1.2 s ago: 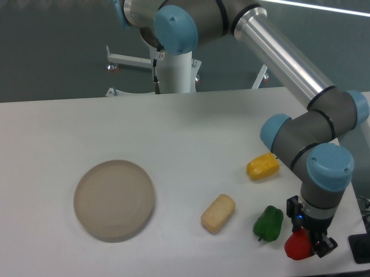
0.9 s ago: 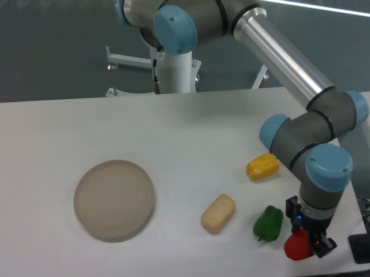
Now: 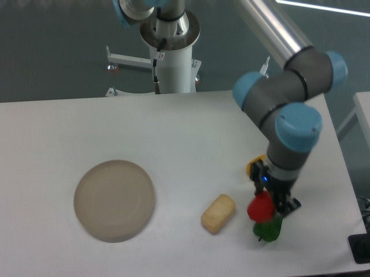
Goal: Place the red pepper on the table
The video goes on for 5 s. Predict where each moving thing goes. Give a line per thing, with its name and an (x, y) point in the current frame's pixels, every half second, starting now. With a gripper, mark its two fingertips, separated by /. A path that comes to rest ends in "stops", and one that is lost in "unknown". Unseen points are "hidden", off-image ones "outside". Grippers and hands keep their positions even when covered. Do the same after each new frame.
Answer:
red pepper: (262, 207) (227, 165) (197, 164) (188, 165) (186, 166) stops
gripper: (274, 213)/(264, 201) (238, 166)/(230, 155) (206, 166)/(198, 156) (194, 169)/(187, 159) (193, 170)/(186, 160) (192, 170)/(185, 160) (192, 170)/(185, 160) (193, 171)/(185, 160) (193, 172)/(184, 159) (198, 175)/(182, 154) (200, 175)/(183, 152)

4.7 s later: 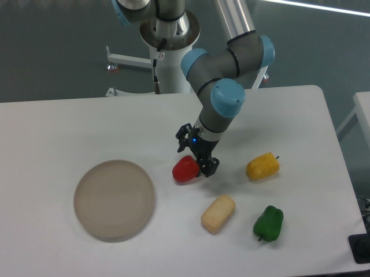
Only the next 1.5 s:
gripper: (199, 175)/(182, 153) (211, 172)/(194, 149) (254, 170)/(233, 149) (282, 183)/(258, 161)

